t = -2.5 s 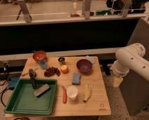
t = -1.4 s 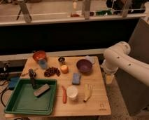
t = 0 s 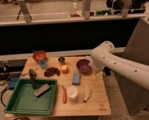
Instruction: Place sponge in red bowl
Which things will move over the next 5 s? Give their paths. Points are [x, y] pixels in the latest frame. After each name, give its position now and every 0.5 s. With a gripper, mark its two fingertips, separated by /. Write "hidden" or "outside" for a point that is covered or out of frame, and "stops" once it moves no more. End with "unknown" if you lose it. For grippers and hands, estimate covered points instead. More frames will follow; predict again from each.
robot's right gripper: [98, 80]/[90, 66] [95, 79]/[86, 65] [92, 78]/[82, 65] [89, 78]/[79, 66] [86, 78]/[76, 67] [84, 80]/[73, 69] [83, 81]/[73, 71] [83, 82]/[73, 73] [83, 82]/[72, 73] [82, 82]/[71, 73] [81, 82]/[72, 74]

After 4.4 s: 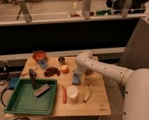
blue sponge: [76, 79] [76, 79] [76, 79] [75, 78] [75, 76] [75, 75] [75, 73] [77, 71] [78, 69] [80, 66] [82, 64]
robot's right gripper: [82, 82]/[71, 73] [81, 82]/[71, 74] [79, 83]/[69, 76] [78, 84]/[70, 80] [75, 81]/[75, 81] [76, 80]/[75, 79] [75, 77]/[74, 76] [74, 73]/[73, 73] [77, 69]/[76, 69] [79, 67]/[78, 67] [82, 66]/[81, 65]

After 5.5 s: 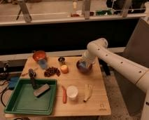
blue sponge: [84, 62] [77, 59] [70, 57] [64, 54] [57, 52] [50, 49] [46, 50] [43, 51] [44, 52] [45, 51] [45, 49]
robot's right gripper: [83, 65]/[82, 64] [75, 60]/[74, 60] [62, 53]/[61, 53] [54, 52]/[53, 52] [52, 52]/[51, 51] [48, 52]/[47, 51] [43, 52]/[42, 52] [40, 54]/[39, 53] [44, 56]/[43, 56] [46, 54]/[45, 53] [45, 52]/[44, 52]

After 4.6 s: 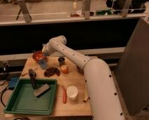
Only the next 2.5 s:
blue sponge: [45, 50] [45, 49] [43, 48] [41, 48] [41, 49] [40, 49]
robot's right gripper: [46, 53]/[45, 53] [45, 52]/[44, 52] [43, 51]/[42, 51] [41, 51]/[41, 51] [41, 52]/[40, 52] [40, 52]/[39, 52]

